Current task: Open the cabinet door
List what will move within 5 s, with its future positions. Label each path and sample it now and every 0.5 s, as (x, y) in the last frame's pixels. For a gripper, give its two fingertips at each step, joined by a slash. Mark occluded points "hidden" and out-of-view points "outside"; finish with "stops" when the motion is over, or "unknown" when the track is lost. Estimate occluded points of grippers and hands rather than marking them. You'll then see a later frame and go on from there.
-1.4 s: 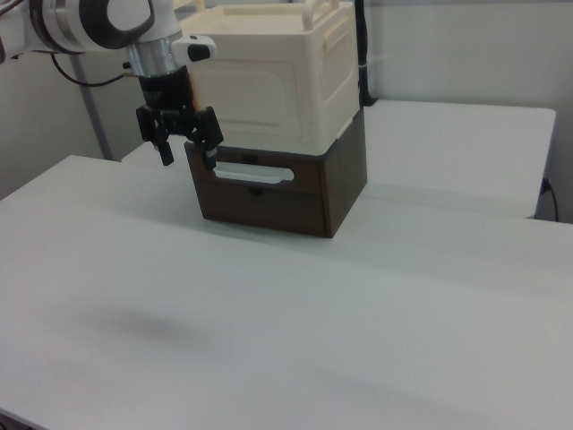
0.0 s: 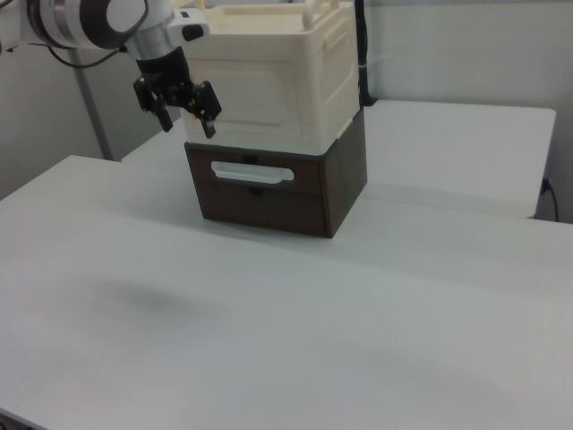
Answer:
cream cabinet door with orange handle: (242, 97) (242, 97) (242, 97) (242, 97) (242, 97) (242, 97) (242, 97) (240, 99) (237, 104) (235, 108) (234, 114)
gripper: (211, 136)/(172, 131) (202, 104)/(165, 100) (214, 88)/(177, 86) (204, 92)/(168, 93) (207, 96)/(180, 98) (201, 93)/(179, 93) (199, 92)/(182, 92) (193, 94)/(188, 94) (191, 96)/(186, 96) (174, 115)/(159, 114) (165, 96)/(134, 94)

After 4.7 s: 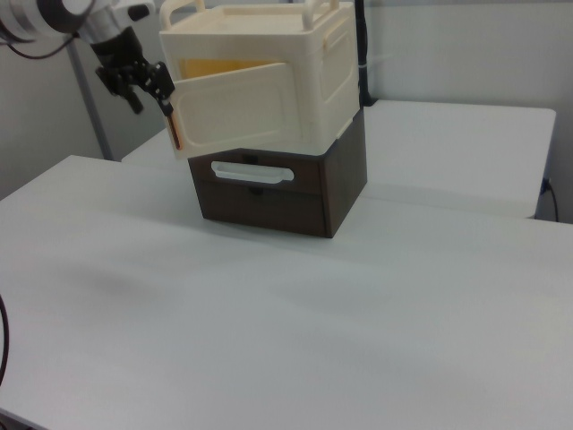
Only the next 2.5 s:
cream cabinet door with orange handle: (234, 109) (234, 116) (238, 120) (261, 125) (286, 130) (262, 128)
gripper: (169, 113)/(143, 112) (168, 88)/(136, 86) (172, 79)/(141, 78) (212, 97)/(180, 95) (217, 132)/(181, 129) (209, 161)/(172, 157)

